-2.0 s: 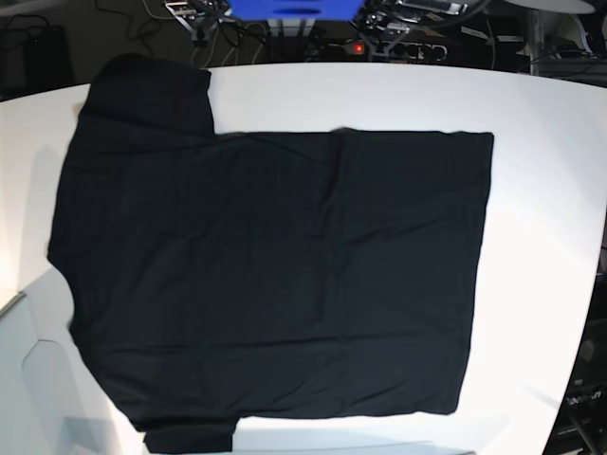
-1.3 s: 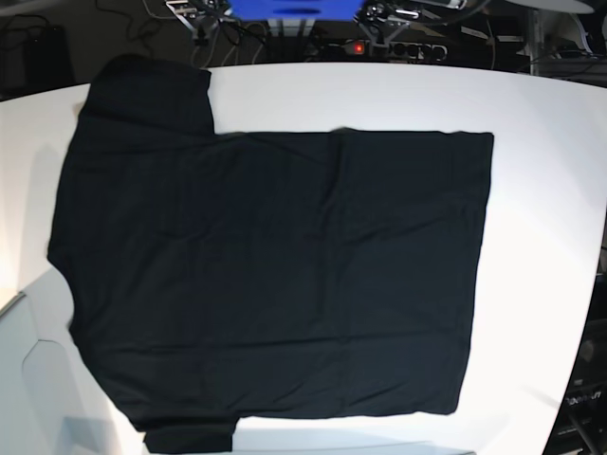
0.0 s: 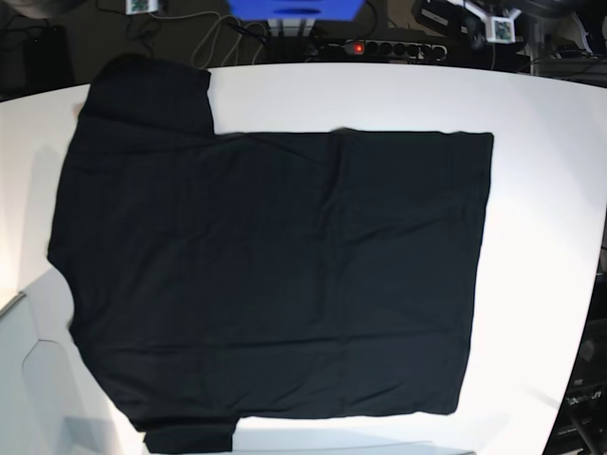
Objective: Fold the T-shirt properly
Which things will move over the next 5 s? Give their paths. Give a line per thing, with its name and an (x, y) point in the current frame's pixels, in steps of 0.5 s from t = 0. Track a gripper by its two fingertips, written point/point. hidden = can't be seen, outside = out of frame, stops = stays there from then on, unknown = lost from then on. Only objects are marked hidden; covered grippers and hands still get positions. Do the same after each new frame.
robot's left gripper: (471, 42)/(471, 42) (514, 97)/(499, 96) (521, 132)/(495, 136) (513, 132)/(489, 137) (500, 136)/(477, 140) (493, 136)/(481, 138) (488, 137)/(487, 137) (488, 133)/(487, 133) (488, 133)/(487, 133) (488, 133)/(487, 133) (502, 138)/(501, 138)
robot's right gripper: (163, 12)/(161, 12) (140, 52)/(139, 52) (141, 76)/(139, 76) (144, 81)/(126, 81) (145, 86)/(126, 86) (140, 94)/(121, 93) (118, 110)/(85, 105) (109, 130)/(78, 126) (104, 113)/(75, 109) (99, 110)/(86, 109) (94, 115)/(92, 115)

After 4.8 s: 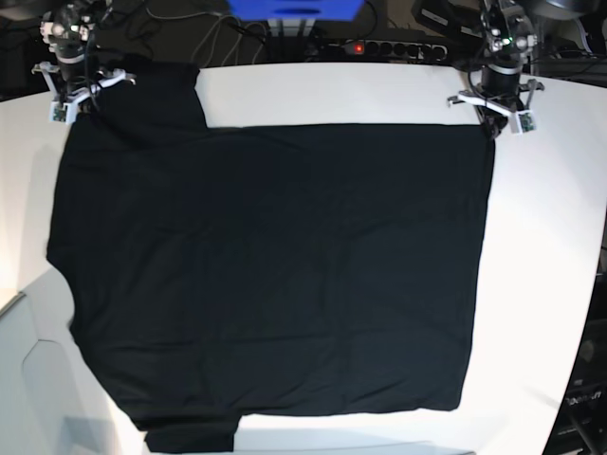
black T-shirt: (260, 259) (262, 261) (268, 286) (274, 305) (275, 309) stops
robot's left gripper: (489, 131)/(488, 131) (514, 143)/(513, 143) (518, 180)/(517, 181) (526, 243)/(525, 243) (507, 269)/(506, 269) (511, 270)/(510, 270) (512, 275)/(511, 275) (512, 282)/(512, 283) (523, 275)/(498, 285) (529, 239)/(503, 253) (506, 234)/(494, 239)
robot's right gripper: (93, 108)/(91, 108) (88, 139)/(85, 139) (80, 195)/(78, 195) (98, 260)/(96, 260) (99, 283)/(97, 283) (130, 309)/(128, 309) (135, 313)/(133, 313) (135, 317)/(133, 317) (150, 320)/(126, 322) (107, 295)/(84, 295) (103, 283)/(79, 283)

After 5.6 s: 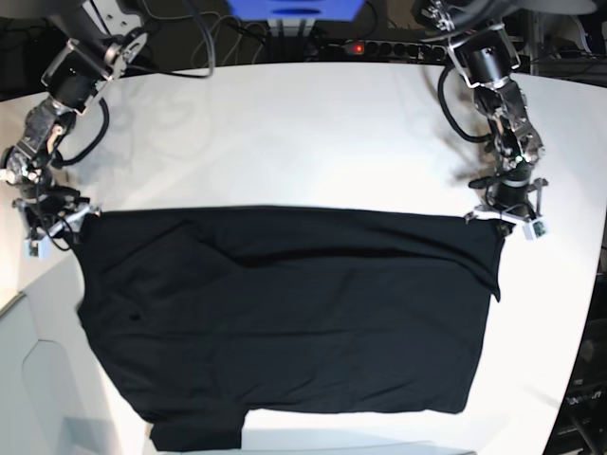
black T-shirt: (276, 310) (276, 307) (276, 301) (277, 319) (282, 322) (285, 280) (289, 241) (290, 218) (291, 208) (292, 204) (292, 203)
robot's left gripper: (501, 233)/(499, 233) (502, 230)/(500, 230) (509, 217)/(507, 218) (524, 258)/(522, 259) (539, 260)/(538, 260) (525, 196)/(523, 196) (521, 160)/(520, 161) (515, 116)/(514, 117) (518, 97)/(516, 98) (517, 95)/(516, 95) (534, 100)/(500, 103)
robot's right gripper: (85, 241)/(64, 238) (80, 233)/(74, 232) (75, 225)/(72, 225) (56, 292)/(52, 292) (59, 298)/(55, 298) (78, 217)/(74, 217) (73, 165)/(69, 165) (79, 143)/(75, 144) (81, 134)/(77, 135) (80, 129)/(75, 130) (81, 135)/(62, 136)

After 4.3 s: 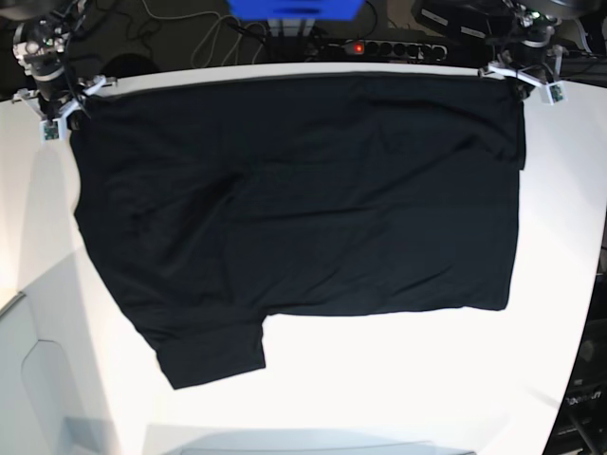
robot's left gripper: (517, 95)/(515, 96) (525, 86)/(508, 88) (549, 111)/(514, 117) (585, 180)/(552, 192) (564, 236)/(532, 246) (532, 279)/(501, 284) (541, 290)/(511, 301) (527, 285)/(497, 296) (518, 291)/(489, 303) (511, 291)/(500, 296) (506, 293)/(505, 293)
robot's right gripper: (80, 128)/(76, 128) (85, 127)/(67, 130) (70, 154)/(51, 154) (101, 245)/(74, 247) (138, 322)/(115, 324) (125, 328)/(104, 324) (137, 318)/(116, 314) (139, 311)/(133, 310) stops

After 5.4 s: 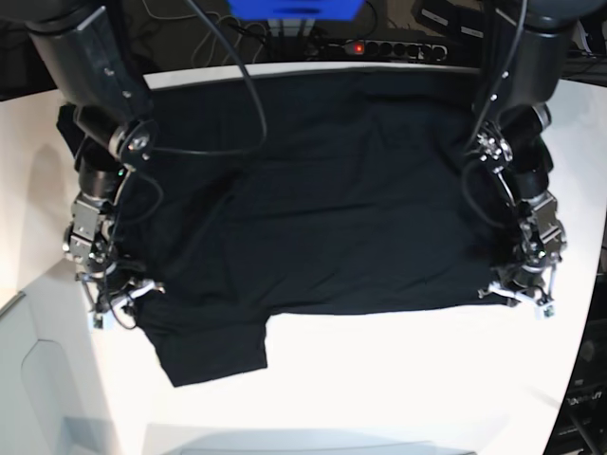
black T-shirt: (292, 203) (292, 204) (291, 196) (290, 185) (289, 173) (287, 163) stops
robot's left gripper: (511, 300)/(510, 301) (512, 301)/(511, 302) (518, 284)/(517, 284) (521, 251)/(520, 252) (528, 217)/(527, 218) (534, 210)/(533, 211) (527, 201)/(526, 201) (536, 199)/(520, 203) (536, 212)/(520, 217) (527, 210)/(512, 215) (520, 212)/(520, 212)
robot's right gripper: (140, 312)/(138, 311) (136, 321)/(133, 321) (121, 298)/(118, 298) (106, 276)/(103, 277) (96, 259)/(94, 259) (91, 237)/(88, 237) (105, 225)/(88, 226) (107, 243)/(83, 244) (119, 247)/(94, 249) (119, 253)/(94, 255) (117, 258)/(93, 260)

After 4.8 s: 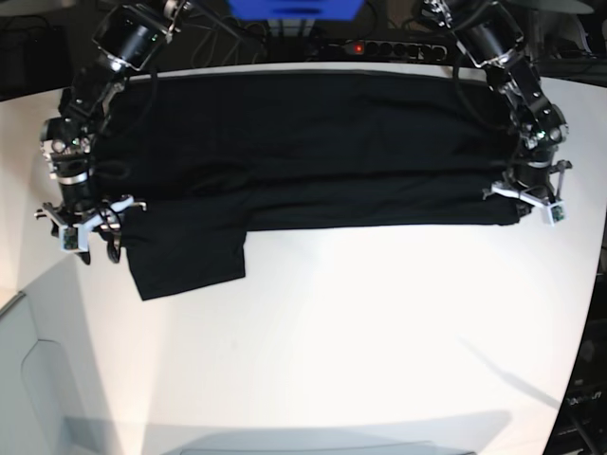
robot's left gripper: (520, 213)/(520, 213) (529, 220)/(529, 220) (531, 220)/(530, 220) (531, 209)/(512, 216) (511, 216)/(507, 217) (514, 216)/(513, 216) stops
robot's right gripper: (117, 260)/(92, 262) (114, 268)/(89, 269) (114, 280)/(89, 282) (114, 277)/(89, 278) (115, 277)/(90, 278) (113, 288)/(88, 289) (140, 299)/(113, 302) (164, 296)/(139, 300) (160, 297)/(134, 301) (158, 292)/(143, 293) (135, 297)/(134, 297)

